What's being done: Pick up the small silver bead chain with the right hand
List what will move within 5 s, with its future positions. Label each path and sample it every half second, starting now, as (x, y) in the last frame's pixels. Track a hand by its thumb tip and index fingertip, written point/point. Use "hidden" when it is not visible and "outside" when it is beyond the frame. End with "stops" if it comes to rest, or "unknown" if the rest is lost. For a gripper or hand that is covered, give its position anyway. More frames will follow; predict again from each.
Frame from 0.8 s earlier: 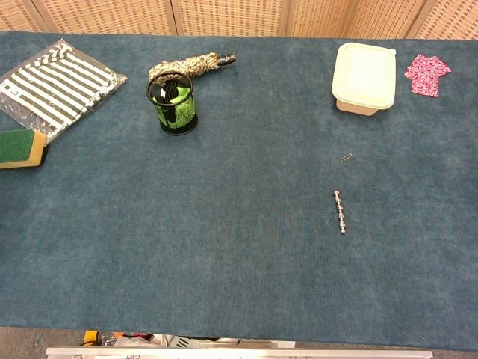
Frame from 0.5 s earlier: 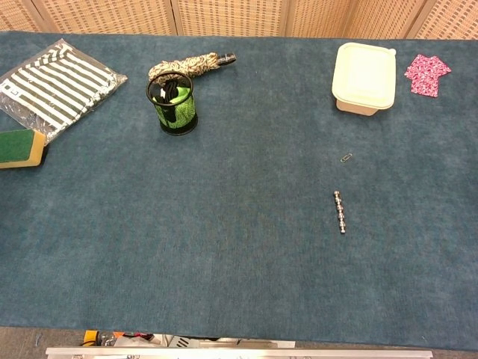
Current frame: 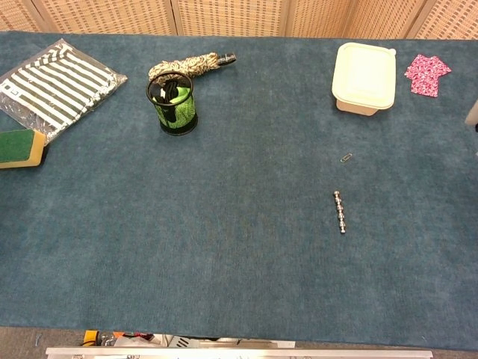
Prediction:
small silver bead chain: (340, 212) (340, 212) (340, 212) (340, 212) (340, 212) (340, 212) (340, 212) (343, 212) (340, 206) (346, 181) (356, 159)
right robot hand: (477, 154)/(468, 122) (398, 178)/(383, 162) (377, 203)/(363, 190) (359, 224)/(346, 214) (354, 232)/(342, 220) (350, 231)/(339, 221) (347, 232)/(338, 222) (345, 231)/(338, 224) (343, 224)/(336, 218) (347, 200)/(341, 193) (355, 179)/(350, 171)

